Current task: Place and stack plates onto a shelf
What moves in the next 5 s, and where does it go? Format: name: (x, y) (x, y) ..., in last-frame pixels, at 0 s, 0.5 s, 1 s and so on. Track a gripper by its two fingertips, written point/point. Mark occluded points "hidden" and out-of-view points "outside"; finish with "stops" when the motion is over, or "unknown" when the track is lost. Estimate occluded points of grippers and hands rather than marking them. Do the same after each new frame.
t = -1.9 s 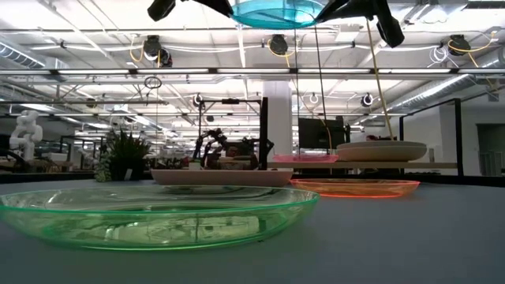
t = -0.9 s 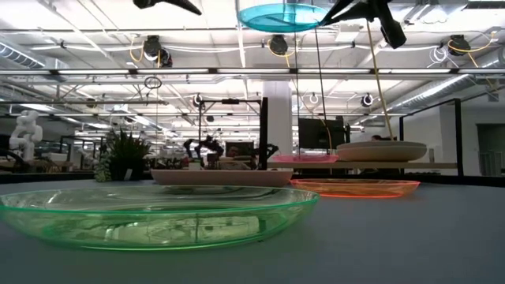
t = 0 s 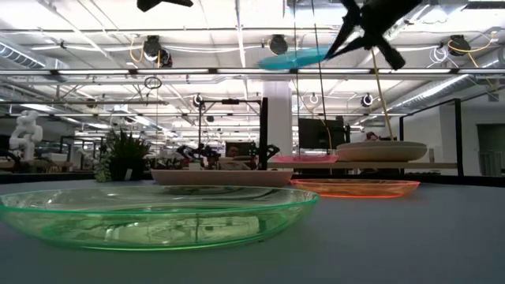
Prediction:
translucent blue plate: (294, 58) (310, 103) (312, 116) (306, 129) (304, 140) (304, 148) (304, 157) stops
robot's left gripper: (194, 6)/outside (189, 26)/(195, 6) (191, 36)/(197, 20) (193, 38)/(199, 23) (193, 37)/(199, 23) (193, 37)/(199, 22) (193, 37)/(199, 22) (185, 45)/(192, 30) (180, 47)/(185, 32) (172, 53)/(181, 36) (159, 89)/(175, 77)
robot's right gripper: (326, 59)/(326, 59) (335, 106)/(335, 106) (336, 117)/(336, 117) (326, 134)/(326, 134) (323, 142)/(323, 142) (324, 149)/(324, 149) (322, 147)/(324, 152) (321, 125)/(324, 133) (321, 88)/(325, 98) (323, 67)/(327, 79) (325, 66)/(329, 78)

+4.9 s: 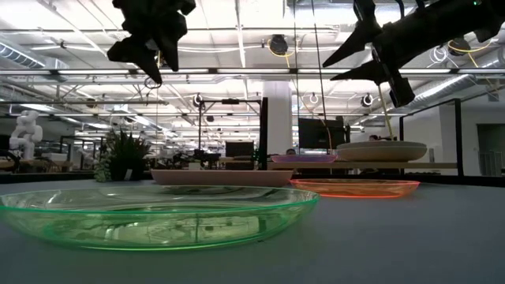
opaque dusty pink plate: (222, 178) (222, 178) (222, 178) (222, 178) (227, 172) (229, 142) (220, 108) (211, 69) (210, 54) (208, 62) (210, 70)
translucent orange plate: (355, 188) (355, 188) (355, 188) (355, 188) (365, 188) stops
robot's left gripper: (161, 83)/(176, 71) (165, 119)/(180, 111) (168, 151)/(180, 147) (160, 182)/(175, 178) (180, 180)/(181, 179) (183, 141)/(184, 140) (176, 112)/(177, 111) (171, 84)/(172, 84) (175, 60)/(176, 59) (167, 67)/(168, 66) (173, 77)/(174, 76)
robot's right gripper: (325, 65)/(329, 78) (327, 71)/(332, 83) (329, 69)/(334, 81) (331, 69)/(336, 82) (331, 71)/(337, 83) (329, 64)/(334, 76) (323, 44)/(326, 57) (313, 20)/(317, 32) (287, 15)/(293, 25) (278, 21)/(284, 30) (265, 47)/(276, 61)

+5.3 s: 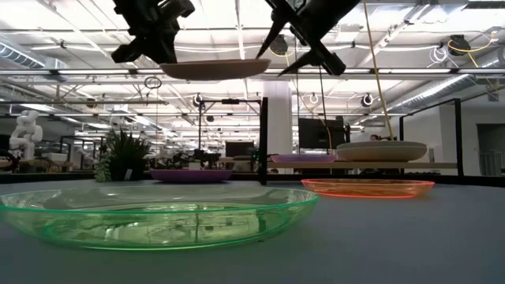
opaque dusty pink plate: (215, 69) (223, 68) (228, 68) (226, 66) (254, 42) (298, 15) (322, 13) (325, 16) (338, 8) (350, 19) (361, 29)
robot's left gripper: (177, 74)/(178, 74) (180, 71)/(181, 70) (185, 66)/(190, 62) (187, 64)/(201, 50) (174, 49)/(191, 28) (172, 49)/(188, 29) (170, 50)/(187, 30) (168, 52)/(185, 32) (169, 53)/(185, 34) (168, 57)/(184, 38) (166, 59)/(183, 42)
robot's right gripper: (260, 58)/(275, 76) (267, 72)/(270, 75) (273, 78)/(273, 79) (273, 79)/(273, 79) (289, 62)/(289, 62) (338, 30)/(338, 30) (365, 30)/(365, 30) (353, 43)/(353, 43) (361, 27)/(361, 27) (378, 22)/(378, 22) (376, 69)/(376, 69)

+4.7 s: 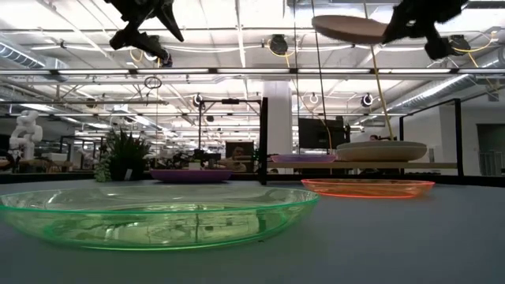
opaque dusty pink plate: (352, 29) (367, 28) (379, 14) hidden hidden hidden hidden hidden hidden hidden hidden
robot's left gripper: (167, 58)/(184, 41) (167, 59)/(184, 41) (169, 59)/(186, 42) (182, 62)/(198, 43) (185, 59)/(201, 40) (186, 58)/(202, 37) (190, 55)/(204, 34) (190, 52)/(205, 30) (192, 48)/(206, 25) stops
robot's right gripper: (380, 41)/(380, 41) (375, 72)/(375, 72) (396, 24)/(396, 25) outside outside outside outside outside outside (352, 0)/(352, 0) (386, 46)/(386, 46)

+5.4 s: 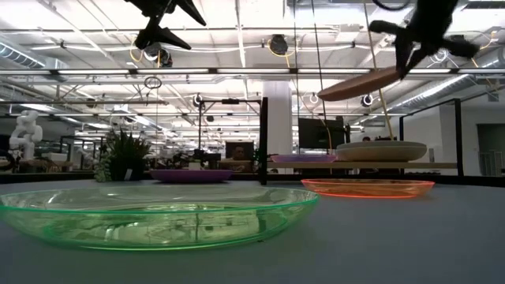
opaque dusty pink plate: (361, 84) (366, 101) (371, 118) (374, 129) (374, 135) (375, 142) stops
robot's left gripper: (192, 48)/(206, 25) (192, 48)/(206, 25) (192, 48)/(206, 24) (192, 47)/(206, 24) (192, 48)/(206, 24) (190, 49)/(205, 25) (189, 48)/(203, 24) (183, 53)/(198, 29) stops
robot's right gripper: (399, 79)/(399, 79) (400, 107)/(400, 107) (404, 121)/(404, 121) (400, 134)/(402, 136) (399, 135)/(403, 139) (400, 127)/(408, 134) (388, 125)/(393, 129) (370, 128)/(370, 128) (353, 134)/(353, 134) (357, 142)/(357, 142) (358, 144)/(358, 144)

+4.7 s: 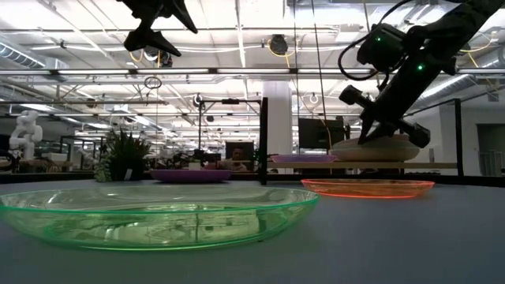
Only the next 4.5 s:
robot's left gripper: (182, 55)/(197, 33) (182, 55)/(197, 33) (182, 55)/(197, 33) (180, 57)/(195, 35) (180, 57)/(195, 35) (172, 62)/(187, 42) (173, 56)/(185, 34) (168, 39)/(175, 5) outside outside
robot's right gripper: (359, 143)/(359, 143) (344, 123)/(344, 123) (384, 119)/(384, 119) (391, 135)/(391, 135) (390, 133)/(390, 133) (364, 89)/(364, 89) (335, 44)/(335, 44) (322, 28)/(322, 28) (379, 17)/(379, 17) (429, 19)/(420, 35)

